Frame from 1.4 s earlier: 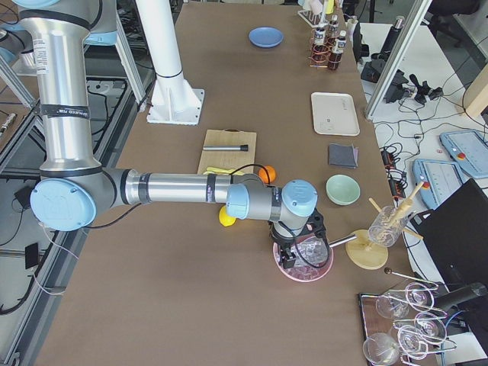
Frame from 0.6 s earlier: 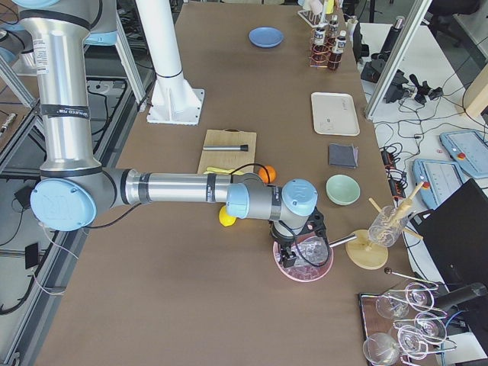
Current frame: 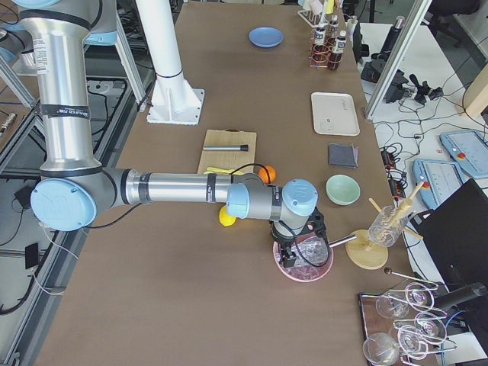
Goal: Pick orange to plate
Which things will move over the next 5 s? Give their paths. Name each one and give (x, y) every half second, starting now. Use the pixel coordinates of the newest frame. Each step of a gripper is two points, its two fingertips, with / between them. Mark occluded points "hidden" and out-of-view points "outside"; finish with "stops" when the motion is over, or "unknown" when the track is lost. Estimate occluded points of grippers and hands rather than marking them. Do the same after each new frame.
robot's left gripper: outside outside outside/(273, 0) outside/(273, 0) outside/(273, 0) outside/(274, 0) (276, 1)/(273, 6) (274, 9)/(270, 15) (273, 19)/(270, 24) (271, 25)/(268, 29) (270, 28)/(267, 32)
robot's right gripper: (273, 236)/(282, 262) (275, 234)/(284, 260) (277, 232)/(287, 258) (278, 232)/(288, 257) (277, 232)/(287, 258) (278, 232)/(287, 257) (280, 226)/(290, 251) (283, 206)/(290, 230) (281, 199)/(289, 222) stops

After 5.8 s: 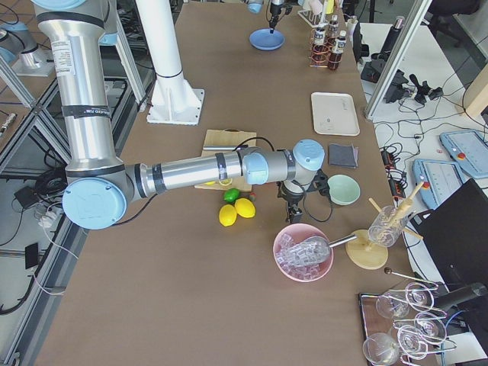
blue plate: (267, 39) (277, 42) (272, 58) (263, 80) (254, 102) (252, 108) stops
orange: hidden (267, 174) (267, 174) (267, 174) (267, 174) (267, 174) (267, 174) (267, 173) (268, 155) (264, 129) (253, 112)
robot's left gripper: (270, 34)/(270, 34) (278, 33)/(278, 33) (270, 51)/(270, 51) (255, 78)/(255, 79) (250, 92)/(250, 92) (248, 95)/(248, 95) (247, 93)/(248, 96) (247, 90)/(249, 96) (252, 86)/(254, 92) (269, 66)/(270, 71) (279, 53)/(278, 59)
robot's right gripper: (280, 198)/(288, 220) (280, 191)/(289, 212) (280, 176)/(289, 196) (278, 161)/(284, 180) (272, 159)/(278, 176) (267, 162)/(273, 178) (264, 165)/(271, 181) (264, 167)/(270, 182) (267, 153)/(272, 166) (261, 115)/(264, 126) (249, 98)/(250, 109)

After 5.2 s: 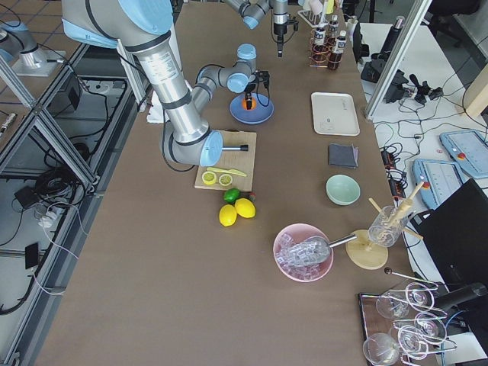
robot's left gripper: (279, 52)/(279, 58) (280, 52)/(279, 58) (280, 52)/(280, 58) (287, 35)/(287, 39) (284, 15)/(283, 19) (278, 8)/(277, 13) (278, 1)/(276, 6) outside outside outside outside
robot's right gripper: (248, 98)/(249, 109) (250, 102)/(251, 112) (251, 101)/(252, 114) (261, 100)/(261, 113) (278, 126)/(280, 142) (293, 191)/(300, 214) (288, 243)/(295, 270) (279, 257)/(285, 285) (276, 259)/(281, 287) (276, 257)/(282, 286) (276, 255)/(282, 283)

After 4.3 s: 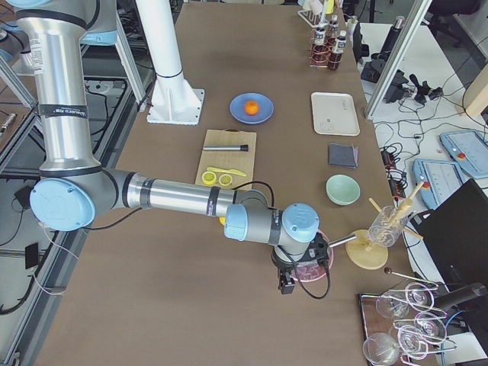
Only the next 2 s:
robot's right gripper: (276, 258)/(282, 287) (277, 256)/(283, 284) (274, 255)/(280, 283) (273, 253)/(280, 280) (268, 244)/(276, 271)

